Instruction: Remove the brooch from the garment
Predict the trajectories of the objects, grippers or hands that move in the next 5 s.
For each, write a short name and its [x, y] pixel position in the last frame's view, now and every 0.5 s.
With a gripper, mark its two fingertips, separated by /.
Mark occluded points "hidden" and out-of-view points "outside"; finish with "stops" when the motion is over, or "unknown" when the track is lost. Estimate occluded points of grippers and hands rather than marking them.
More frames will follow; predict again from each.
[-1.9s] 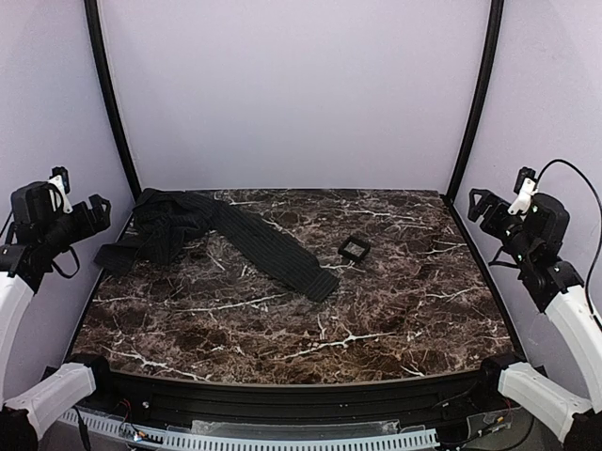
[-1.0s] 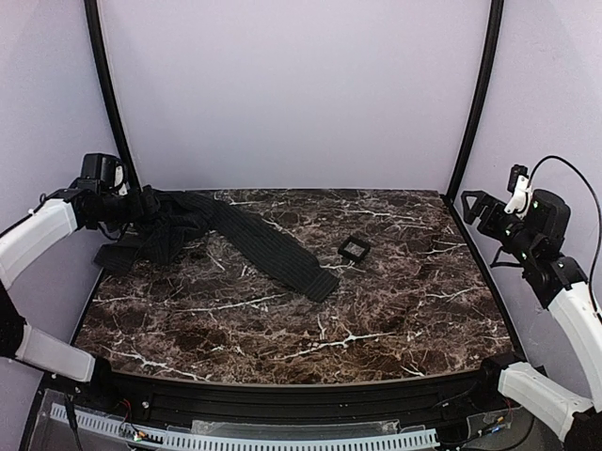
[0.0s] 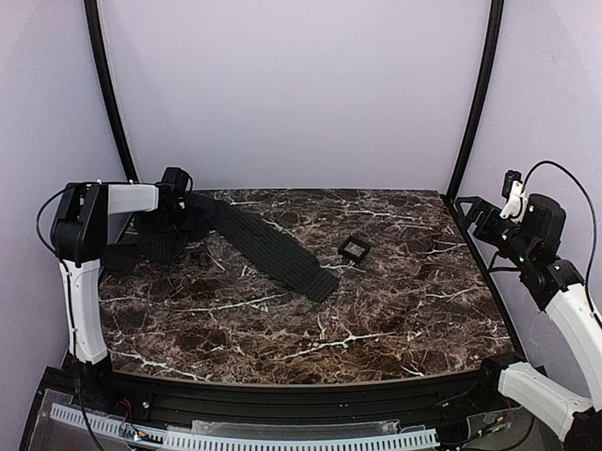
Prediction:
dark pinstriped shirt: [214, 237] [214, 237] [203, 174] [165, 167] [190, 248] [198, 294] [198, 296] [197, 294] [191, 278] [262, 292] [274, 298]
orange and yellow flower brooch: hidden hidden [180, 147] [154, 160] [184, 247] [203, 299] [204, 299] [202, 297] [191, 283] hidden hidden
left gripper: [172, 228]/[180, 227] [175, 227]/[179, 227] [153, 127]/[155, 131] [130, 132]/[132, 136] [161, 206]/[161, 209] [181, 265]/[180, 268] [180, 269]/[179, 272] [178, 266]/[177, 270] [163, 248]/[163, 252] [121, 209]/[141, 219] [166, 236]/[190, 251]
right gripper: [456, 199]/[464, 225] [456, 200]/[464, 226] [460, 201]/[467, 228] [456, 200]/[465, 227] [424, 213]/[445, 241] [313, 286]/[341, 306] [240, 330]/[258, 350] [246, 324]/[252, 333] [257, 270]/[259, 274] [297, 197]/[297, 200] [297, 193]/[298, 196]

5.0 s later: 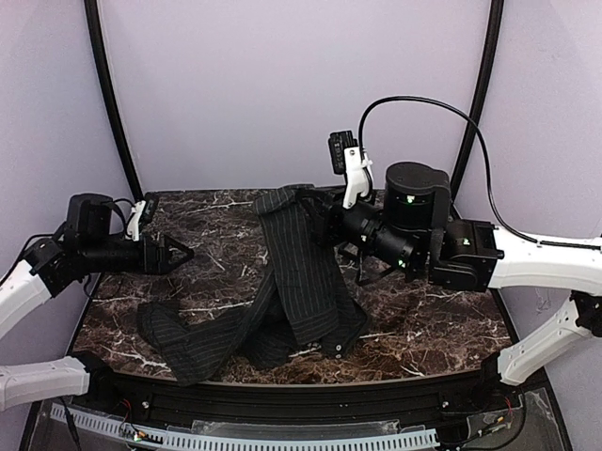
dark pinstriped shirt: [275, 299] [279, 300] [279, 298] [266, 274] [232, 231] [216, 219] [231, 247] [212, 281] [202, 305] [204, 314] [205, 319]
orange and yellow flower brooch: hidden hidden hidden hidden hidden [253, 303] [280, 348] [279, 351] [274, 346] stops
left gripper: [169, 239]/[194, 254] [236, 300]/[254, 308] [241, 297]/[249, 303] [215, 237]/[217, 241] [159, 152]/[160, 156] [131, 132]/[132, 135] [146, 160]/[147, 164] [145, 201]/[146, 204] [137, 236]/[145, 237] [160, 248]/[173, 251] [205, 280]/[220, 280]
right gripper: [297, 193]/[298, 196] [324, 194]/[325, 197] [323, 194]/[324, 197] [322, 156]/[323, 160] [312, 102]/[313, 106] [293, 93]/[294, 97] [285, 100]/[286, 104] [238, 160]/[239, 164] [195, 207]/[197, 212] [237, 233]/[248, 248] [292, 277]/[314, 298]

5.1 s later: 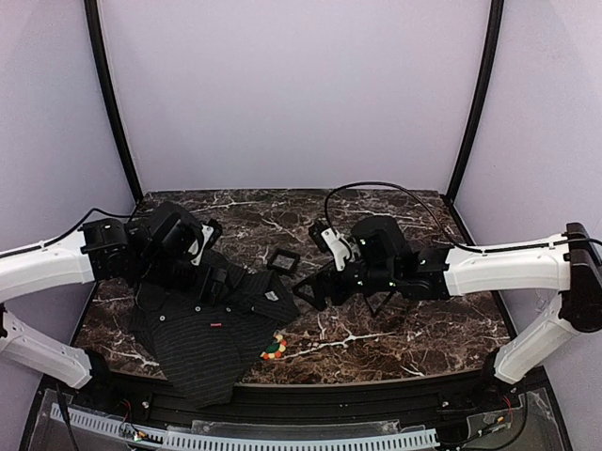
dark pinstriped shirt: [205, 319] [205, 319] [205, 319] [204, 316] [212, 306] [229, 298] [226, 305] stops
orange and yellow flower brooch: [274, 346] [274, 346] [274, 346] [271, 346] [271, 336] [270, 327] [245, 339] [237, 347] [237, 344] [247, 330] [277, 296]
left gripper: [213, 293]/[229, 290] [219, 339]/[238, 333] [230, 368]/[250, 357] [244, 358]/[252, 353] [234, 334]/[236, 333] [218, 314]/[219, 317] [208, 311]/[210, 313] [210, 311]/[212, 313] [211, 304]/[213, 306] [217, 288]/[224, 298] [231, 258]/[250, 286]
right gripper: [293, 288]/[316, 308] [272, 315]/[292, 330] [266, 306]/[282, 323] [275, 300]/[281, 309] [284, 275]/[286, 279] [290, 258]/[292, 264] [268, 281]/[276, 296] [274, 327]/[295, 342] [264, 333]/[277, 346] [263, 319]/[269, 329] [282, 269]/[284, 273]

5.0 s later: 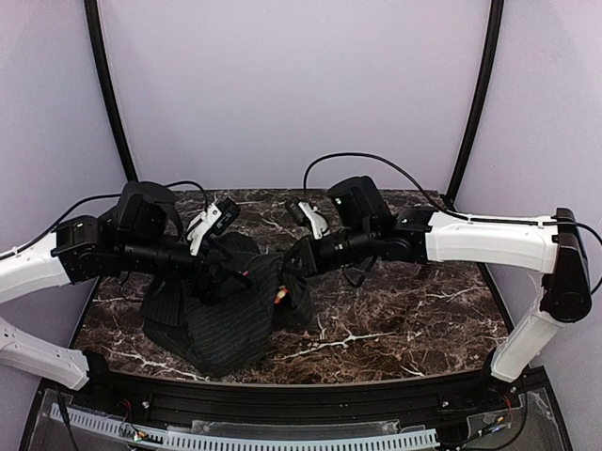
orange and yellow flower brooch: [279, 294] [289, 281] [288, 281] [286, 279] [282, 277] [279, 275] [282, 283] [284, 288] [287, 290] [290, 284] [292, 281]
left gripper: [232, 256]/[252, 285] [273, 294]/[284, 312] [281, 294]/[290, 308] [279, 286]/[283, 294] [271, 279]/[274, 285] [263, 272]/[264, 276] [263, 281]/[264, 285] [261, 287]/[262, 291] [263, 291]/[264, 297] [275, 291]/[277, 300] [276, 292]/[276, 304]
right gripper: [283, 265]/[285, 269] [292, 253]/[293, 256] [292, 253]/[294, 256] [297, 252]/[299, 256] [315, 247]/[318, 253] [333, 243]/[337, 249] [319, 258]/[323, 265] [305, 273]/[308, 280] [295, 282]/[298, 289] [299, 277]/[301, 282] [301, 274]/[303, 279]

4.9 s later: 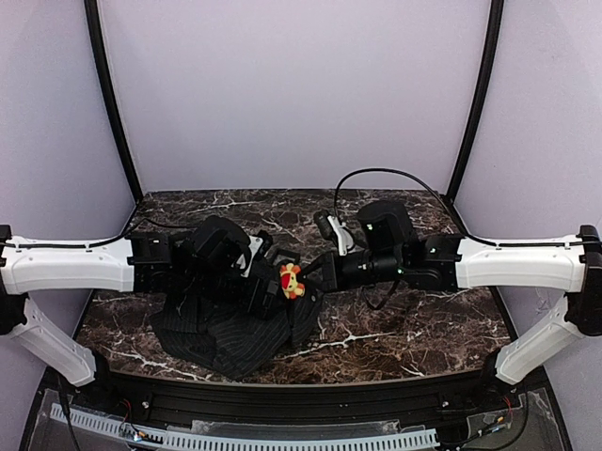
orange and yellow flower brooch: [292, 281] [293, 281] [295, 282] [291, 295] [288, 306] [288, 311] [289, 315] [290, 317] [285, 318] [283, 320] [279, 318]
left gripper: [278, 291]/[278, 304] [269, 295]/[270, 303] [264, 295]/[266, 300] [263, 287]/[264, 292] [262, 281]/[262, 285] [262, 285]/[262, 289] [262, 286]/[262, 290] [262, 287]/[262, 290] [261, 289]/[261, 293] [259, 289]/[259, 293] [255, 291]/[255, 295]
right gripper: [300, 274]/[302, 279] [303, 273]/[305, 278] [306, 271]/[308, 276] [302, 270]/[305, 277] [296, 278]/[301, 286] [290, 297]/[296, 306] [298, 302]/[304, 312] [290, 310]/[298, 320] [285, 312]/[293, 321] [281, 313]/[287, 322] [282, 311]/[287, 319]

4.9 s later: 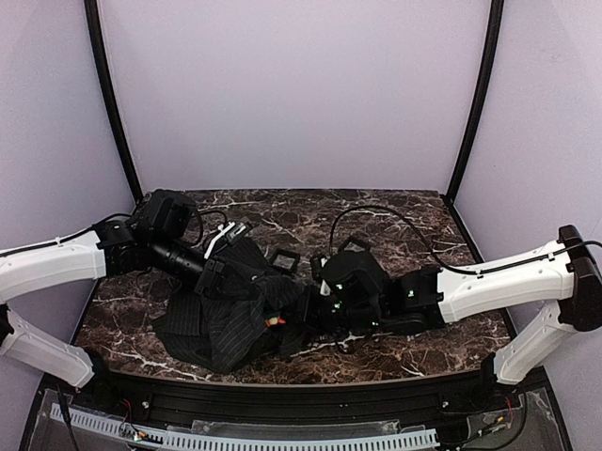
dark pinstriped shirt: [231, 309] [231, 308] [232, 308] [234, 308] [236, 308] [240, 313] [242, 315] stops
orange and yellow flower brooch: [278, 319] [282, 312] [284, 305] [286, 295] [296, 287] [308, 284] [310, 279] [312, 277] [310, 288] [309, 293] [308, 293]
left gripper: [256, 291]/[256, 295] [246, 288]/[246, 292] [248, 296]/[248, 300] [251, 300]/[251, 304] [251, 302]/[252, 307] [259, 293]/[263, 303] [297, 307]/[305, 322] [304, 308]/[310, 324] [302, 293]/[309, 309] [302, 287]/[308, 301] [303, 285]/[305, 296]
right gripper: [280, 312]/[286, 320] [293, 304]/[297, 311] [296, 297]/[299, 303] [300, 286]/[301, 291] [307, 276]/[309, 280] [315, 272]/[317, 276] [317, 267]/[319, 271] [320, 267]/[322, 270] [317, 277]/[319, 281] [316, 281]/[318, 285] [316, 282]/[318, 286]

